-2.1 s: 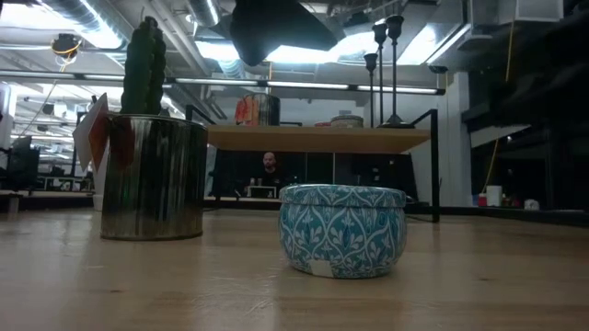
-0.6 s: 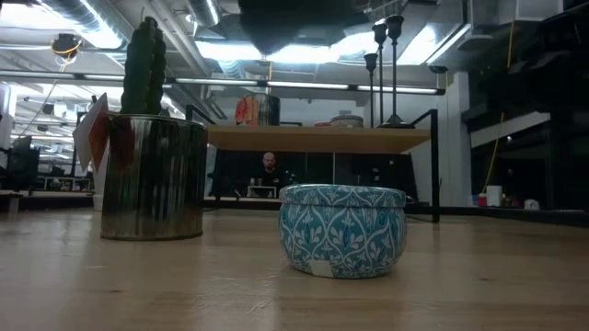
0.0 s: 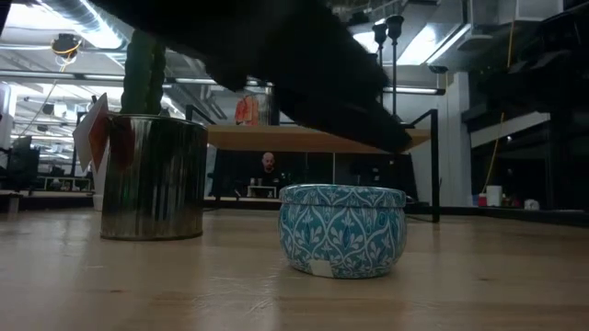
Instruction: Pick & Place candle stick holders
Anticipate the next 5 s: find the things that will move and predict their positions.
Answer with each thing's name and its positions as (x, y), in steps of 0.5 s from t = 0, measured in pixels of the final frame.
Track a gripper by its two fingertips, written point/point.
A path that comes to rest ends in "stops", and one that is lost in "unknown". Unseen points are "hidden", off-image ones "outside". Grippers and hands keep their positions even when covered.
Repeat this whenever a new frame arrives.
blue patterned candle tin: (342, 231) (342, 231) (342, 231) (342, 231) (350, 224) (357, 194) (362, 131) (366, 68) (347, 52) (330, 62) (323, 81)
robot's left gripper: (408, 137)/(381, 83) (395, 162)/(378, 145) (368, 195)/(344, 196) (392, 245)/(376, 279) (386, 250)/(390, 263) (387, 241)/(407, 236) (400, 163)/(426, 144) (393, 82)/(412, 58) (348, 67)/(364, 50) (334, 82)/(352, 66) (319, 106)/(341, 97)

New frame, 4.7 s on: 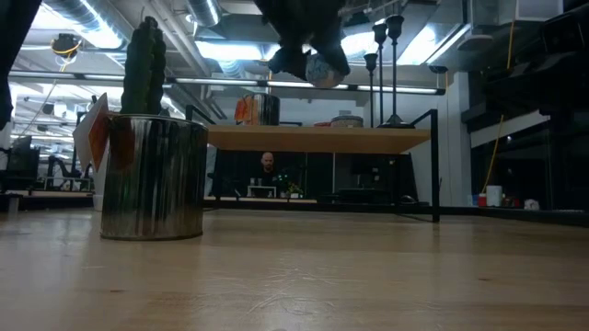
blue patterned candle tin: (325, 70) (321, 88) (318, 107) (315, 119) (313, 121) stops
robot's left gripper: (329, 87)/(347, 73) (319, 119)/(341, 112) (315, 126)/(337, 121) (314, 131)/(336, 128) (310, 128)/(335, 126) (307, 94)/(328, 91) (314, 111)/(315, 111) (322, 106)/(322, 106) outside outside (197, 48)/(192, 13)

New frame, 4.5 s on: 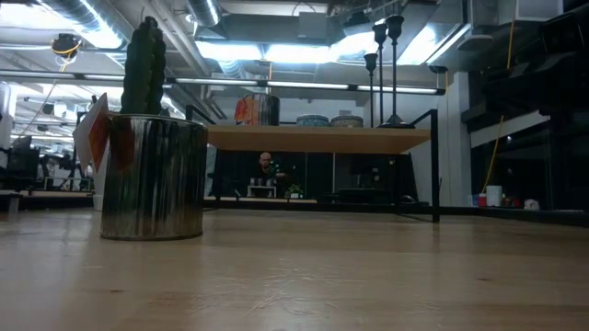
silver candle holder with orange tag: (154, 177) (154, 177) (154, 177) (154, 177) (153, 178) (150, 178) (153, 178) (165, 178) (198, 178) (250, 138) (274, 84)
robot's left gripper: outside (197, 48)/(192, 13) (183, 132)/(175, 131) (172, 95)/(169, 84) (153, 136)/(149, 142) (155, 139)/(154, 141) (164, 140)/(164, 140) (180, 133)/(180, 133) (222, 133)/(222, 133) (269, 106)/(269, 106) (296, 45)/(296, 45)

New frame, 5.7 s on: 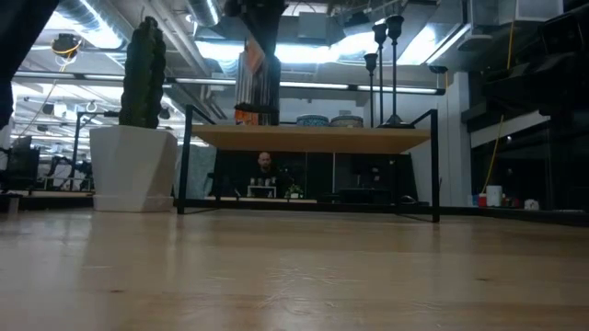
silver candle holder with orange tag: (259, 83) (255, 90) (258, 94) (258, 98) (257, 102) stops
robot's left gripper: (271, 57)/(271, 57) (267, 66)/(267, 66) (267, 68)/(267, 68) (270, 72)/(270, 72) (270, 80)/(270, 80) (267, 81)/(271, 81) (282, 34)/(285, 36) (380, 16)/(383, 12) (367, 55)/(369, 51) (210, 62)/(207, 57) (160, 86)/(157, 83)

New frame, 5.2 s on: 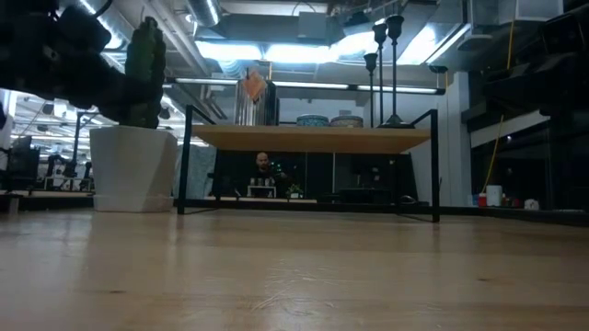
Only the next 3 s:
robot's left gripper: (159, 94)/(157, 92) (145, 72)/(145, 71) (150, 75)/(149, 74) stops

